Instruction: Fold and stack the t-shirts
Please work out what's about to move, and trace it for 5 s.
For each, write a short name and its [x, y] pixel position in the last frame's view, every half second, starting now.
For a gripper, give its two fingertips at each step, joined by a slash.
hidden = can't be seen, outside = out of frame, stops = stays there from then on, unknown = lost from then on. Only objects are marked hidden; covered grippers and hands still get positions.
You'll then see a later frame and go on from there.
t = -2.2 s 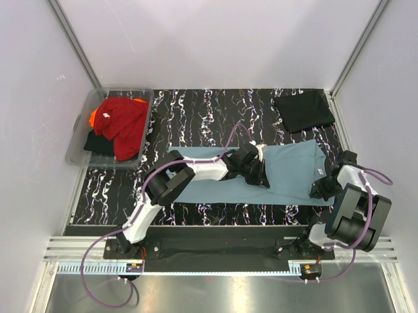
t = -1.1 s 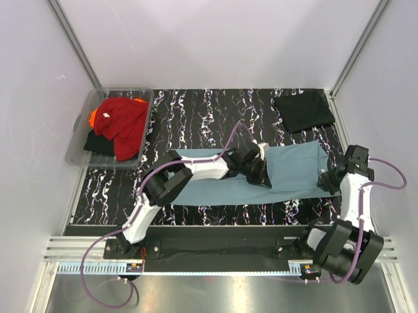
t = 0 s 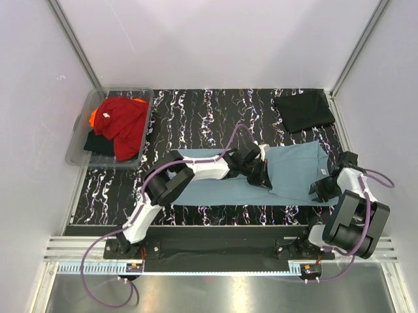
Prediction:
robot's left gripper: [272, 188]/[272, 188] [271, 190]/[271, 190] [272, 189]/[272, 189] [273, 188]/[273, 188] [272, 187]/[272, 187] [272, 183]/[272, 183] [273, 177]/[273, 177] [275, 176]/[275, 176] [282, 170]/[282, 170] [281, 164]/[281, 164] [283, 162]/[283, 162]
robot's right gripper: [311, 194]/[314, 199] [312, 193]/[313, 195] [312, 192]/[312, 192] [319, 185]/[319, 185] [311, 187]/[314, 191] [310, 182]/[313, 186] [315, 178]/[319, 183] [312, 185]/[315, 191] [315, 184]/[318, 191] [316, 180]/[319, 187] [313, 183]/[316, 190]

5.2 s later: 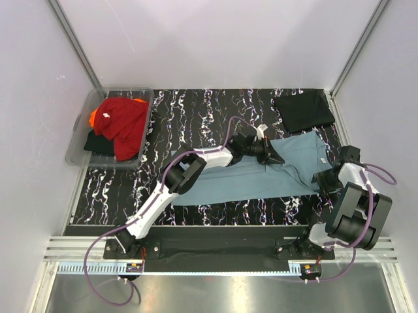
robot's left gripper: [284, 161]/[284, 161] [284, 159]/[284, 159] [283, 159]/[283, 159] [278, 166]/[278, 166] [281, 170]/[281, 170] [279, 175]/[279, 175] [277, 177]/[277, 177] [274, 186]/[274, 186] [273, 187]/[273, 187] [272, 186]/[273, 185] [266, 181]/[270, 180]
robot's right gripper: [313, 183]/[316, 190] [312, 183]/[315, 190] [315, 187]/[315, 187] [324, 175]/[324, 175] [326, 180]/[326, 180] [324, 185]/[324, 185] [326, 187]/[326, 187] [324, 184]/[324, 184] [319, 186]/[319, 186] [316, 175]/[316, 175] [312, 162]/[312, 162]

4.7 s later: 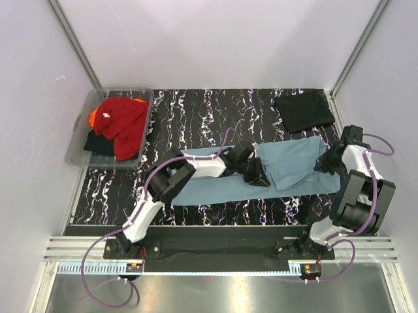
robot's left gripper: [268, 185]/[270, 184] [268, 181]/[272, 181] [273, 180]/[278, 188] [280, 182]/[285, 194] [283, 180]/[287, 190] [281, 175]/[287, 187] [283, 175]/[288, 185] [283, 175]/[288, 185] [284, 177]/[289, 188] [288, 179]/[290, 183] [287, 174]/[287, 174]
robot's right gripper: [315, 169]/[315, 169] [311, 162]/[311, 162] [309, 161]/[309, 161] [307, 158]/[307, 158] [306, 158]/[306, 158] [306, 158]/[306, 158] [306, 158]/[306, 158] [306, 158]/[306, 158] [306, 157]/[306, 157] stops

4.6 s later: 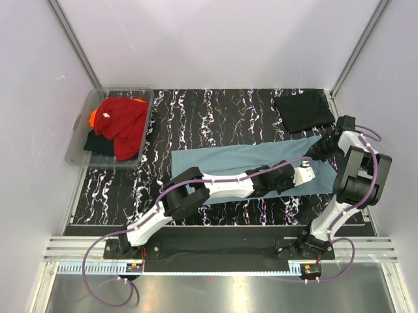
robot's left gripper: [289, 181]/[289, 181] [284, 169]/[284, 169] [278, 162]/[278, 162] [268, 161]/[272, 163] [254, 153]/[259, 155] [244, 162]/[250, 163] [213, 159]/[220, 159] [195, 156]/[201, 154] [188, 153]/[195, 152] stops
robot's right gripper: [304, 156]/[304, 156] [306, 154]/[306, 154] [309, 154]/[309, 154] [310, 146]/[312, 149] [307, 157]/[308, 159] [309, 165]/[312, 169] [312, 164]/[317, 170] [315, 162]/[321, 168] [315, 163]/[319, 168] [318, 166]/[318, 166] [322, 169]/[322, 169]

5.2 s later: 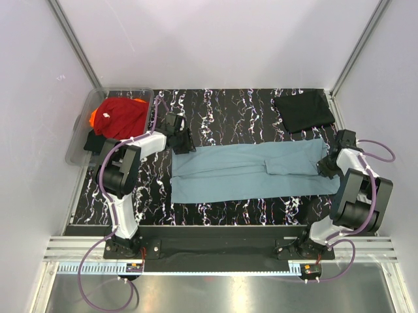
blue-grey t-shirt: [253, 171] [253, 171] [253, 171] [253, 171] [253, 171] [253, 171] [251, 172] [248, 173] [248, 173] [245, 173] [242, 173]
robot's left gripper: [188, 152]/[195, 150] [188, 152]/[195, 150] [188, 152]/[195, 150] [186, 151]/[194, 150] [188, 146]/[195, 144] [183, 160]/[191, 158] [177, 165]/[184, 163] [169, 166]/[178, 164] [165, 179]/[174, 177] [169, 180]/[169, 180] [160, 180]/[161, 180]
robot's right gripper: [320, 174]/[320, 174] [323, 153]/[327, 158] [315, 153]/[317, 155] [318, 150]/[320, 153] [320, 142]/[321, 144] [320, 143]/[321, 145] [314, 140]/[316, 144] [301, 133]/[306, 140] [294, 150]/[299, 157] [295, 154]/[299, 160] [295, 167]/[299, 172]

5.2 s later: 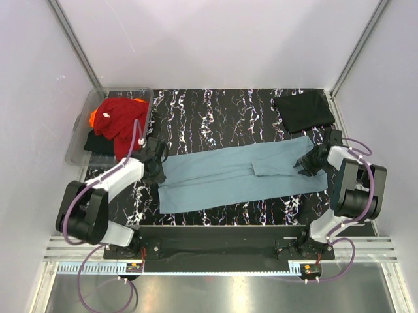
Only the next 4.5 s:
blue-grey t-shirt: [242, 173] [241, 173] [240, 173] [236, 176] [236, 176] [234, 176] [221, 176] [213, 171] [210, 167] [208, 163]
robot's left gripper: [156, 182]/[160, 181] [179, 155]/[184, 154] [172, 176]/[179, 175] [159, 185]/[167, 183] [212, 141]/[223, 145] [193, 171]/[203, 174] [168, 185]/[180, 185] [160, 188]/[172, 187] [180, 183]/[192, 184] [194, 186]/[204, 189]
robot's right gripper: [295, 167]/[299, 172] [294, 165]/[298, 170] [291, 162]/[296, 168] [286, 161]/[292, 167] [291, 153]/[297, 159] [287, 156]/[293, 163] [269, 144]/[276, 149] [253, 128]/[259, 132] [241, 112]/[246, 117] [248, 110]/[255, 115]

